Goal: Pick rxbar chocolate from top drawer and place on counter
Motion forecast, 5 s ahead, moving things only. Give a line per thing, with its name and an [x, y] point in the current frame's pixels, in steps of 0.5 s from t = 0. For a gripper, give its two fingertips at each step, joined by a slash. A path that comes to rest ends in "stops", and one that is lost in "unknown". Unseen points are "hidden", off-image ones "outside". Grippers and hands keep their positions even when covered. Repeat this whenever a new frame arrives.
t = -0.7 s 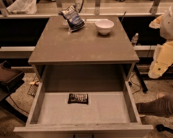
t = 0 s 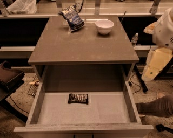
robot gripper with yellow fingers: [145, 80]/[145, 31] [133, 86]/[135, 43] [121, 92]/[125, 54] [118, 97]/[123, 60] [109, 102]/[112, 65] [96, 107]/[98, 73] [87, 109]/[89, 77] [85, 111]/[87, 81] [84, 111]/[85, 84] [83, 109]/[84, 88] [82, 105]/[82, 95]

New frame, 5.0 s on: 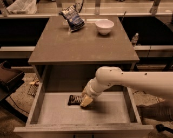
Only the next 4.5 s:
black rxbar chocolate bar: [78, 101] [78, 99] [79, 89] [80, 71] [75, 48] [69, 36] [68, 41] [70, 43] [72, 45] [73, 46]
robot gripper with yellow fingers: [82, 105]/[82, 95] [83, 104]/[83, 94] [84, 95]/[84, 83] [85, 79]/[85, 66] [79, 54]/[80, 44] [72, 40]/[74, 32] [70, 45]/[72, 37] [70, 45]/[73, 36] [70, 46]/[74, 35] [69, 46]/[75, 34]

